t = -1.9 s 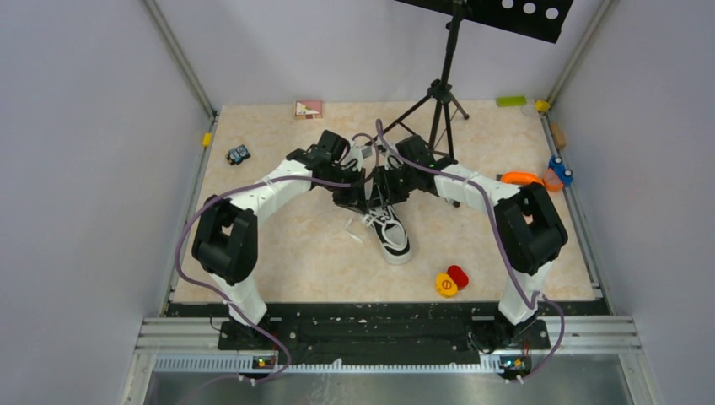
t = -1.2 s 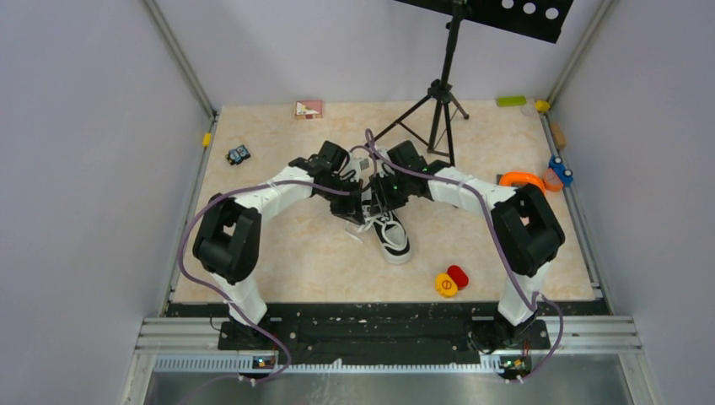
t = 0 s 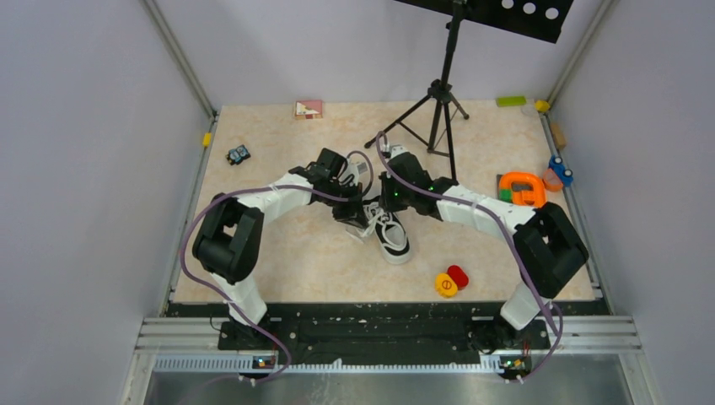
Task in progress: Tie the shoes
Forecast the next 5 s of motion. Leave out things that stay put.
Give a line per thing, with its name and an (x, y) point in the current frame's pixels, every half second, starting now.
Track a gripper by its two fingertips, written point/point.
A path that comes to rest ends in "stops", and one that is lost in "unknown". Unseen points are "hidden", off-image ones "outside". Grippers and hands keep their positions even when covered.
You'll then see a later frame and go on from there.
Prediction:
robot's left gripper: (368, 227)/(368, 227) (369, 224)/(370, 224) (350, 200)/(369, 197) (330, 230)/(352, 227) (341, 229)/(341, 229) (313, 199)/(313, 199) (309, 214)/(309, 214) (319, 224)/(319, 224) (338, 226)/(338, 226) (357, 224)/(357, 224) (390, 196)/(390, 196)
robot's right gripper: (380, 204)/(380, 204) (395, 197)/(395, 197) (415, 188)/(415, 188) (417, 190)/(417, 190) (420, 189)/(420, 189) (432, 187)/(432, 187) (442, 194)/(442, 194) (433, 192)/(433, 192) (354, 164)/(354, 164) (332, 190)/(346, 187) (435, 163)/(453, 168)

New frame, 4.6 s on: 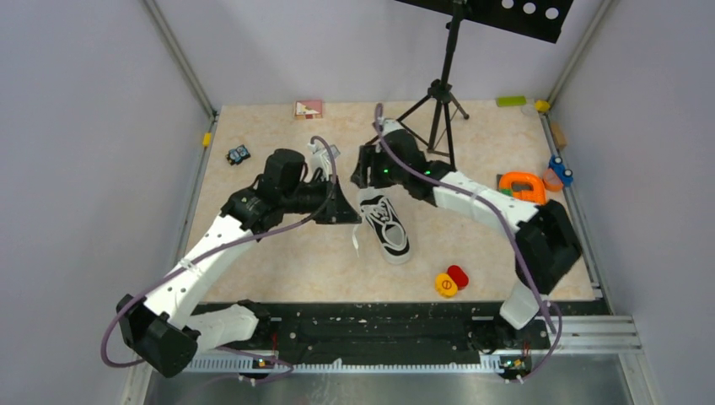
robot's left gripper: (361, 219)/(361, 219) (409, 189)/(409, 189) (423, 194)/(446, 193) (327, 212)/(347, 197) (340, 238)/(348, 221) (348, 225)/(351, 210) (355, 221)/(356, 206) (355, 218)/(355, 211) (356, 218)/(356, 213) (353, 213)/(353, 213) (357, 206)/(357, 206)
robot's right gripper: (353, 178)/(369, 176) (459, 170)/(478, 177) (487, 195)/(507, 204) (471, 202)/(490, 210) (468, 202)/(487, 210) (463, 204)/(482, 211) (462, 201)/(481, 208) (462, 201)/(480, 208) (461, 201)/(479, 208) (449, 217)/(465, 228) (441, 223)/(450, 235)

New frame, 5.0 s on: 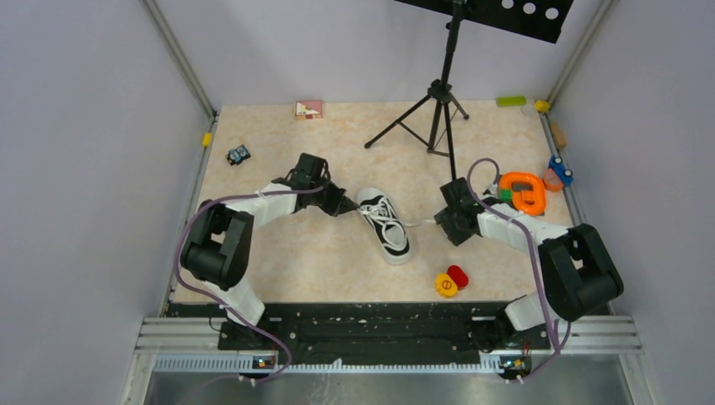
robot's left gripper: (357, 206)/(357, 206) (356, 209)/(356, 209) (353, 201)/(353, 201) (348, 207)/(348, 207) (339, 218)/(339, 218) (338, 223)/(338, 223) stops
robot's right gripper: (440, 223)/(449, 235) (432, 210)/(439, 219) (441, 210)/(441, 210) (469, 197)/(469, 197) (496, 188)/(496, 188) (500, 207)/(500, 207) (493, 207)/(493, 207) (490, 205)/(490, 205) (435, 204)/(461, 211) (394, 235)/(411, 235) (403, 241)/(403, 241)

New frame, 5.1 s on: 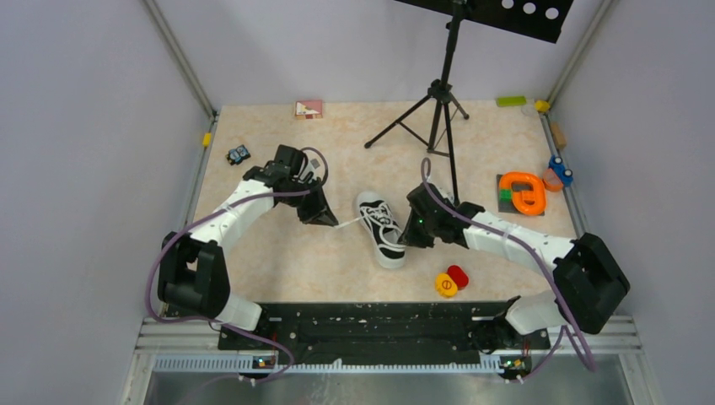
robot's left gripper: (337, 224)/(337, 224) (336, 221)/(336, 221) (336, 221)/(336, 221) (336, 221)/(336, 221) (333, 218)/(333, 218) (328, 216)/(328, 216) (321, 215)/(321, 215) (312, 231)/(312, 231) (312, 237)/(312, 237) (310, 221)/(310, 221) (305, 221)/(305, 221)
robot's right gripper: (401, 242)/(401, 242) (410, 218)/(429, 227) (448, 218)/(464, 231) (457, 220)/(457, 220) (464, 195)/(464, 195) (463, 192)/(463, 192) (465, 192)/(465, 192) (477, 206)/(477, 206) (475, 220)/(475, 220) (480, 216)/(480, 216) (486, 210)/(486, 210)

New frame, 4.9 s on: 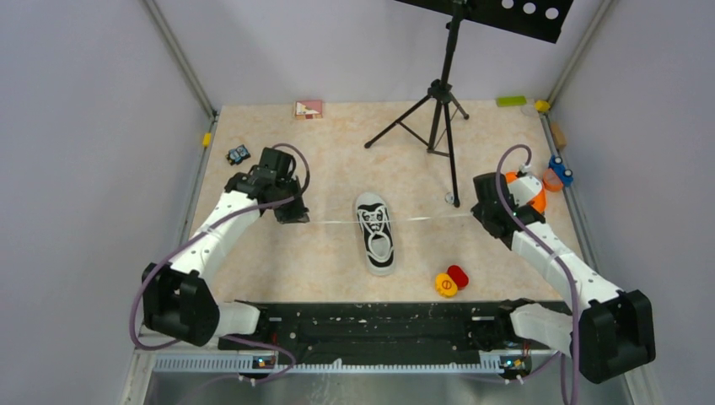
robot's left gripper: (307, 219)/(307, 219) (306, 240)/(306, 240) (297, 218)/(297, 218) (302, 241)/(302, 241) (300, 232)/(300, 232) (297, 228)/(297, 228) (302, 242)/(302, 242) (290, 229)/(313, 220) (331, 226)/(352, 214) (346, 230)/(355, 213) (356, 223)/(357, 222)
robot's right gripper: (485, 210)/(485, 210) (486, 231)/(486, 231) (486, 218)/(486, 218) (485, 230)/(485, 230) (485, 229)/(485, 229) (488, 219)/(488, 219) (484, 234)/(484, 234) (476, 220)/(495, 235) (467, 202)/(486, 215) stops

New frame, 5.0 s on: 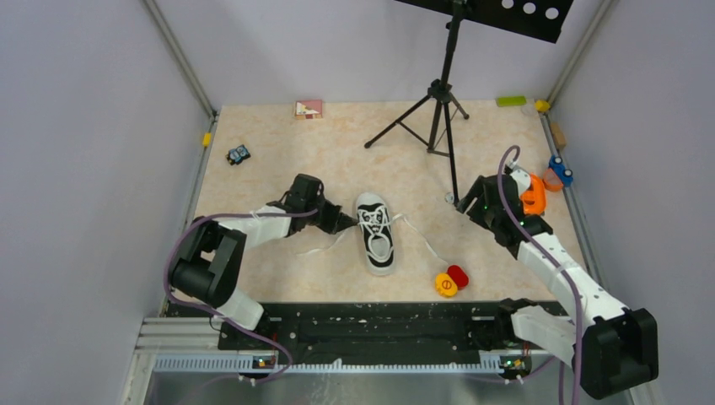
robot's left gripper: (357, 221)/(357, 221) (365, 201)/(365, 201) (362, 203)/(362, 203) (324, 210)/(335, 197) (322, 213)/(334, 201) (323, 216)/(334, 205) (334, 218)/(350, 212) (352, 220)/(365, 221) (354, 215)/(360, 215) (365, 221)/(365, 221) (367, 223)/(367, 223)
robot's right gripper: (461, 203)/(480, 214) (391, 202)/(403, 198) (370, 213)/(380, 207) (359, 207)/(370, 201) (355, 207)/(363, 202) (359, 207)/(359, 207) (371, 205)/(371, 205) stops

